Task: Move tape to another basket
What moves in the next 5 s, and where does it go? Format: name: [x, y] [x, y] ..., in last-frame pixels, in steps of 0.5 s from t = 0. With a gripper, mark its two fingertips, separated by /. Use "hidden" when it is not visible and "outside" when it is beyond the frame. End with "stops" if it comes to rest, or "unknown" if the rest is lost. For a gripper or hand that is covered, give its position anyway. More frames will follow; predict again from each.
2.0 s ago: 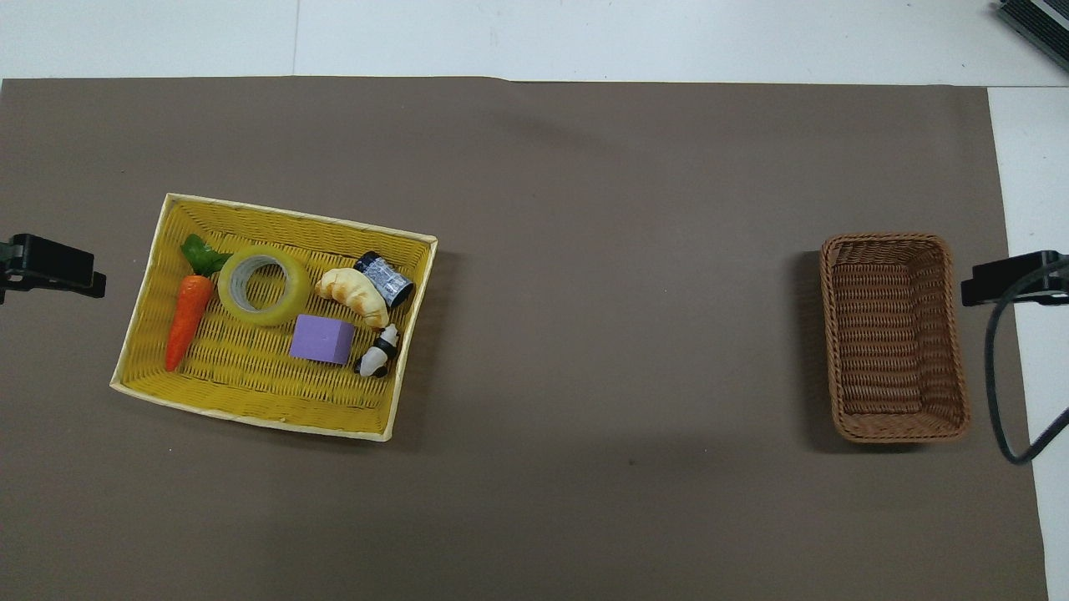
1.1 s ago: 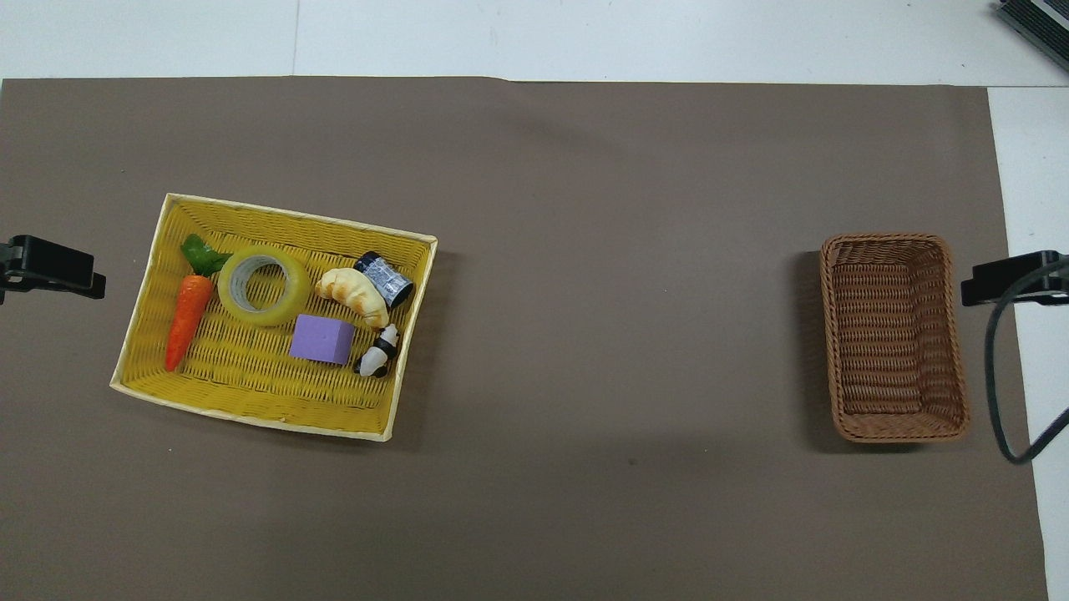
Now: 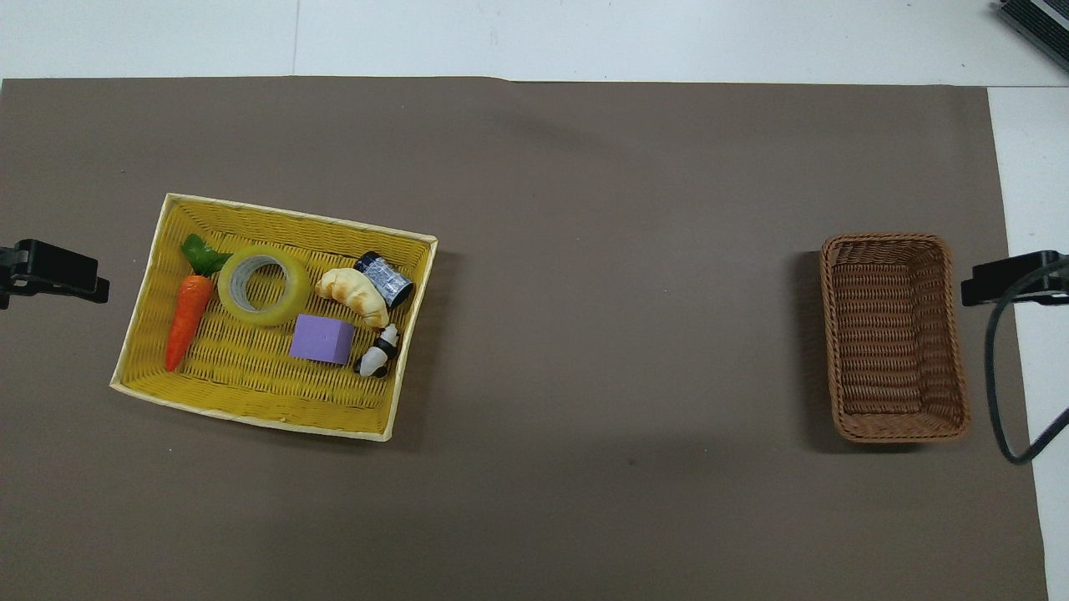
yellow tape roll: [264, 285] [264, 285] [264, 285] [264, 285] [264, 285] [264, 285] [264, 285] [264, 284] [262, 268] [251, 227] [279, 202]
robot's left gripper: [95, 289]/[1, 296] [104, 291]/[11, 298] [127, 280]/[40, 287] [156, 280]/[77, 289] [184, 259]/[114, 279] [220, 261]/[162, 295] [250, 277]/[204, 317] [249, 302]/[234, 315] [243, 284]/[232, 294] [228, 247]/[215, 257] [258, 220]/[244, 229]

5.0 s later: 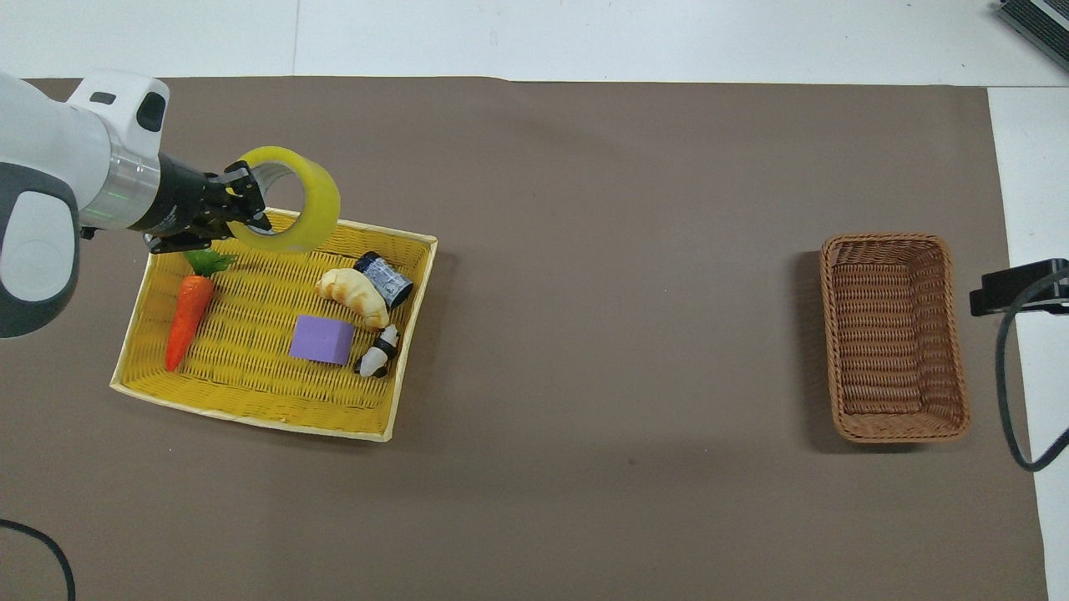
yellow tape roll: [282, 200] [335, 210] [443, 243] [555, 283] [623, 305] [649, 306] [690, 314] [688, 303] [691, 304] [774, 289] [871, 314]
robot's left gripper: [263, 219]/[249, 229] [339, 235]/[325, 243] [455, 269]/[440, 275] [536, 295]/[521, 300] [601, 310]/[586, 316] [629, 314]/[614, 320] [662, 322]/[646, 329] [676, 279]/[639, 302] [658, 252]/[608, 292] [526, 219]/[474, 264] [344, 220]/[286, 248]
robot's right gripper: outside/[981, 304] outside/[984, 306] [949, 303]/[868, 305] [800, 293]/[733, 290] [730, 305]/[677, 300] [726, 304]/[678, 301] [719, 307]/[678, 304] [699, 306]/[696, 306] [693, 310]/[693, 310] [767, 295]/[767, 295] [871, 314]/[871, 314]

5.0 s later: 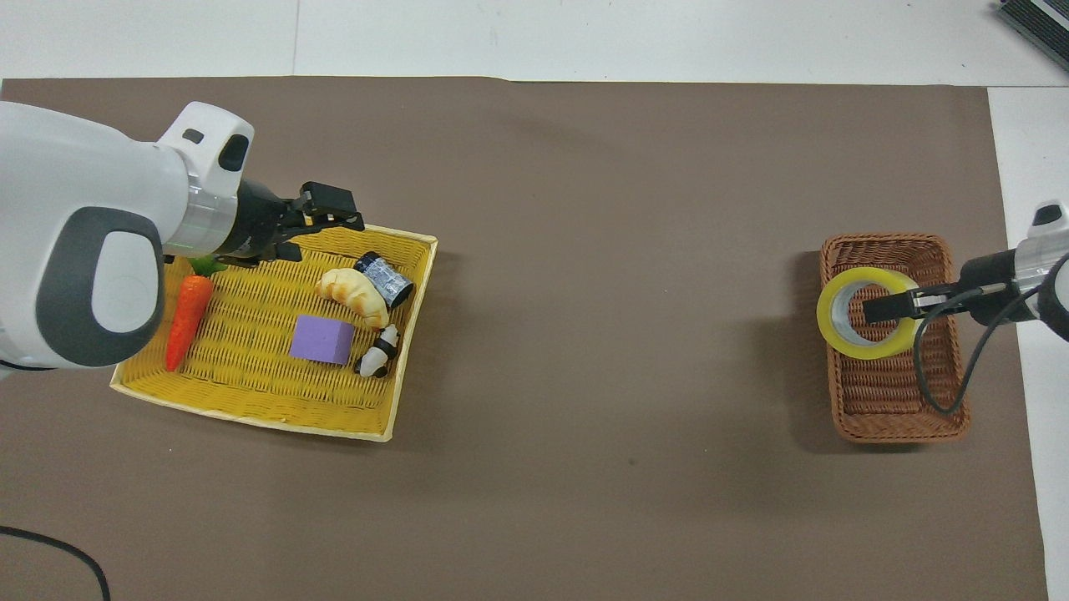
yellow tape roll: [870, 312] [881, 334] [886, 343] [890, 343] [896, 338] stops
robot's left gripper: [355, 219]/[299, 248] [241, 247]/[162, 254] [164, 253]/[71, 257] [164, 253]/[71, 257] [180, 256]/[87, 258] [113, 250]/[17, 261] [93, 252]/outside [82, 277]/outside [72, 279]/outside stops
robot's right gripper: [868, 311]/[868, 311] [882, 335]/[882, 335] [886, 343]/[886, 343] [907, 335]/[879, 342] [963, 287]/[922, 296] [978, 248]/[913, 252] [952, 269]/[876, 260] [1056, 296]/[965, 284] outside/[1004, 294] outside/[1026, 313] outside/[1009, 317]

